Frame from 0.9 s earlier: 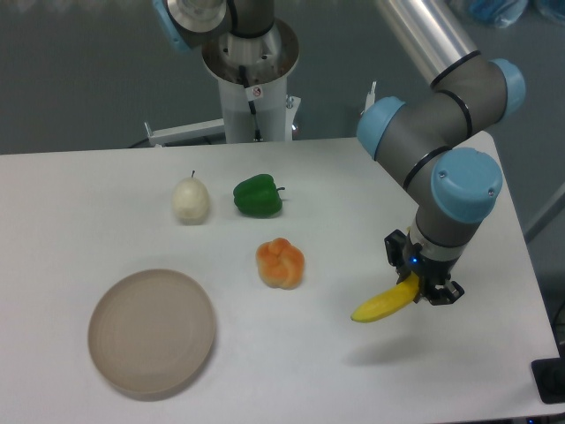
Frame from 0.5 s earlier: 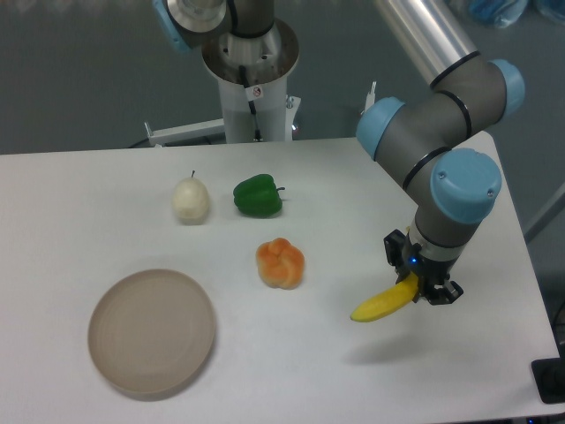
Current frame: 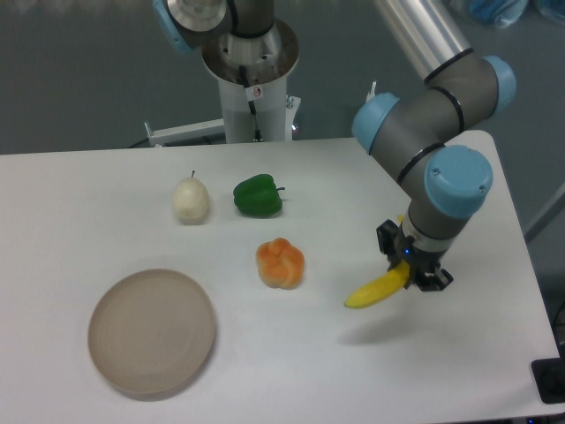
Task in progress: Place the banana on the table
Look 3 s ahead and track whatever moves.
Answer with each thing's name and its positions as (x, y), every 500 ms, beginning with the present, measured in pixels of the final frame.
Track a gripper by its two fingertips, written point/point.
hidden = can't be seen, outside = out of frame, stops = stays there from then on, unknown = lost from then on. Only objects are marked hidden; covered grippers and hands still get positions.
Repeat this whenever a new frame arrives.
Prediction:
yellow banana: (390, 270) (377, 238) (369, 220) stops
black robot gripper: (392, 267)/(410, 285) (379, 235)/(396, 251) (370, 217)/(386, 232) (358, 211)/(383, 235) (375, 229)/(407, 260) (392, 246)/(430, 285) (401, 256)/(443, 299)

